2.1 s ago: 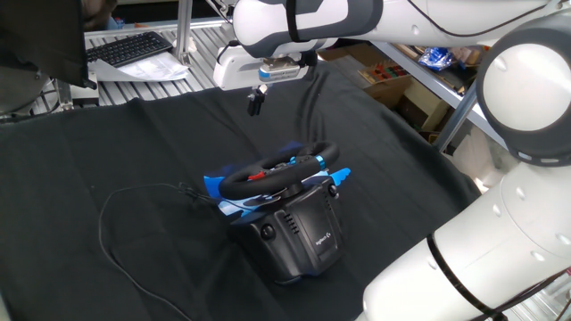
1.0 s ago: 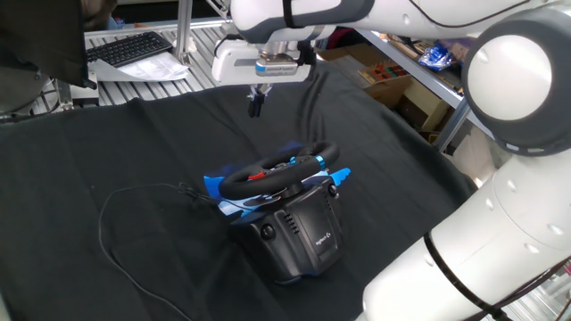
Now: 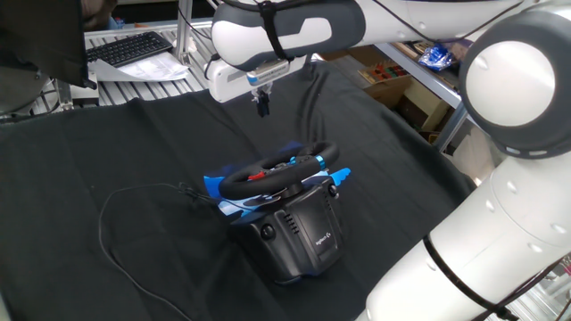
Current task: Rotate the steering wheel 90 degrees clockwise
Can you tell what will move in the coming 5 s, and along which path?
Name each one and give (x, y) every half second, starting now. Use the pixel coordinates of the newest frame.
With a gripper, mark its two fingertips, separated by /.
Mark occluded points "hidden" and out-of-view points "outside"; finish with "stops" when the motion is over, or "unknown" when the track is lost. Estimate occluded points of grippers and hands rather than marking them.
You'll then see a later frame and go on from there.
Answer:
gripper: (264, 115)/(264, 115) (265, 114)/(265, 114) (265, 115)/(265, 115) (265, 115)/(265, 115) (266, 115)/(266, 115) (268, 115)/(268, 115) (272, 119)/(272, 119) (284, 123)/(284, 123) (302, 126)/(302, 126) (313, 134)/(313, 134) (317, 141)/(317, 141)

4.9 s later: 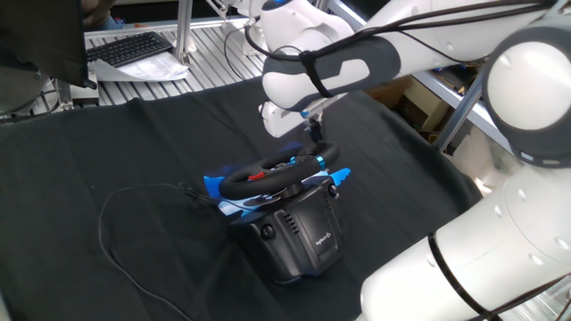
gripper: (317, 141)/(317, 141) (318, 143)/(318, 143) (319, 143)/(319, 143) (318, 143)/(318, 143) (319, 143)/(319, 143) (320, 143)/(320, 143) (320, 143)/(320, 143) (320, 143)/(320, 143) (320, 143)/(320, 143) (320, 143)/(320, 143) (335, 135)/(305, 152)

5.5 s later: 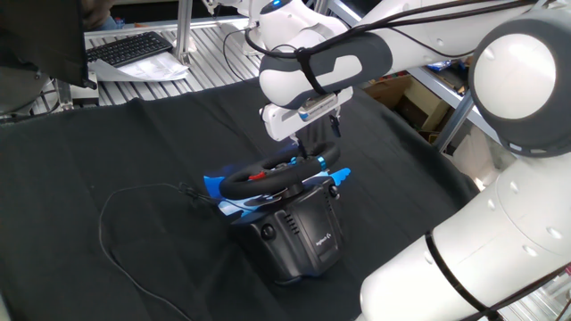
gripper: (335, 139)/(306, 156) (346, 134)/(317, 152) (347, 136)/(318, 154) (347, 140)/(319, 158) (349, 143)/(320, 161) (349, 143)/(320, 161) (349, 143)/(320, 161) (349, 143)/(320, 161) (341, 149)/(333, 154) (346, 145)/(337, 151) (346, 145)/(337, 150)

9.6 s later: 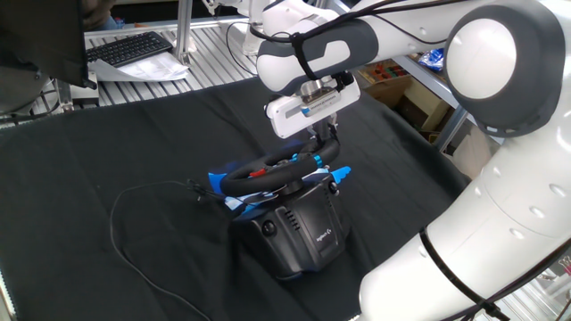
gripper: (335, 148)/(326, 153) (334, 148)/(325, 153) (333, 149)/(324, 154) (333, 149)/(324, 154) (333, 149)/(324, 154) (333, 149)/(324, 154) (333, 149)/(324, 154) (343, 140)/(312, 157) (349, 125)/(318, 142) stops

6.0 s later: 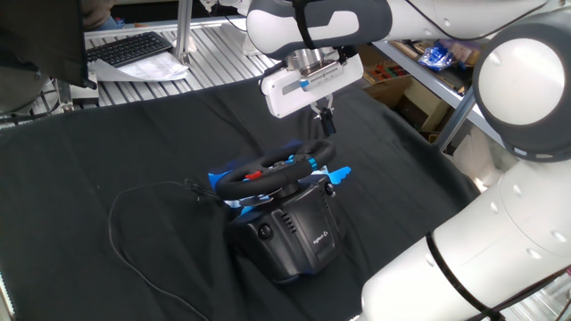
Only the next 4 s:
gripper: (348, 126)/(315, 143) (328, 138)/(328, 138) (312, 148)/(312, 148) (305, 156)/(305, 156) (299, 162)/(299, 162) (298, 162)/(298, 162) (299, 162)/(299, 162) (297, 162)/(297, 162) (281, 169)/(281, 169)

